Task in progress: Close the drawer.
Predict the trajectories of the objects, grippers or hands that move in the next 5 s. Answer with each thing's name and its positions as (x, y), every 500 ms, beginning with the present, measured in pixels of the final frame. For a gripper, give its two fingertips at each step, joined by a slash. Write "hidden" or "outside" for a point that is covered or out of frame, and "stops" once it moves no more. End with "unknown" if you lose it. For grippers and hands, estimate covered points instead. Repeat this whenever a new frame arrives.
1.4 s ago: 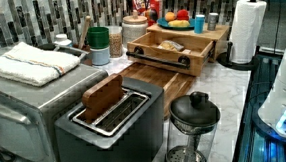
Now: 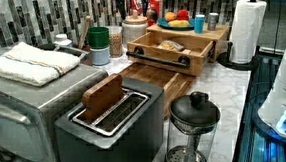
wooden drawer with black handle: (171, 52) (171, 52) (171, 52) (171, 52) (171, 52) (171, 52) (174, 50) (177, 47) (181, 44) (186, 40) (186, 40)
black robot gripper: outside outside outside (136, 79)/(138, 77) (151, 84)/(153, 82) (148, 74)/(150, 73) (151, 63)/(153, 62) (155, 60)/(156, 59) (161, 56)/(162, 54) (168, 50)/(169, 48) (168, 49)/(170, 48)

